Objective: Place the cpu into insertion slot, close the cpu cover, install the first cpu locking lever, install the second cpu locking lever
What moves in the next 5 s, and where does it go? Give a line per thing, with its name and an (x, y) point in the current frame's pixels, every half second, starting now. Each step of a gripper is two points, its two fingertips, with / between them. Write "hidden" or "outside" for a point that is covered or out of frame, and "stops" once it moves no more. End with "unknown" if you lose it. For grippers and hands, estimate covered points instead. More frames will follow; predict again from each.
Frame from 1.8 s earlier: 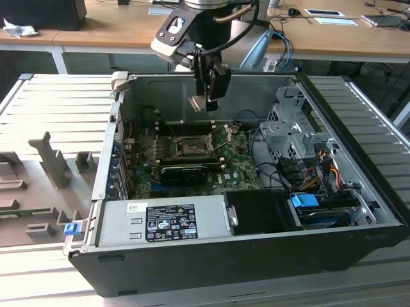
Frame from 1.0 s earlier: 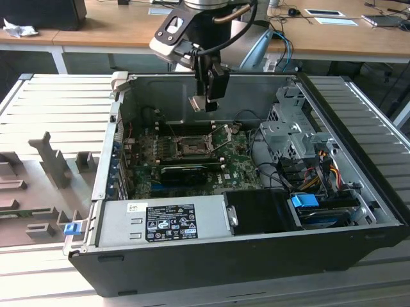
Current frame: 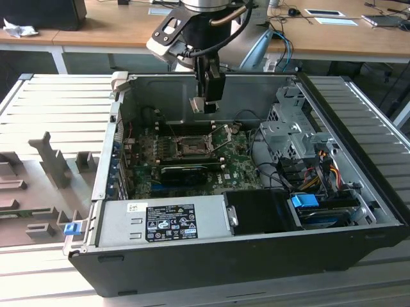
square silver CPU: (204, 105) (204, 106) (204, 108) (204, 109) (204, 110) (203, 114) (202, 118) (202, 119) (202, 121) stops
gripper: (210, 118)/(204, 104) (209, 120)/(205, 106) (209, 122)/(205, 107) (208, 123)/(205, 109) (208, 124)/(206, 110) (207, 128)/(205, 114) (207, 132)/(204, 118) (207, 133)/(203, 119) stops

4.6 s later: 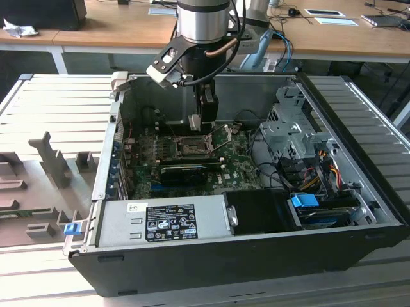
square silver CPU: (202, 122) (202, 123) (202, 124) (201, 126) (201, 129) (200, 133) (199, 134) (197, 136) (197, 140) stops
gripper: (207, 136)/(203, 121) (207, 137)/(203, 122) (207, 137)/(203, 123) (207, 139)/(203, 125) (206, 144)/(203, 129) (206, 146)/(202, 132) (204, 147)/(200, 133) (202, 149)/(199, 135) (202, 153)/(198, 138) stops

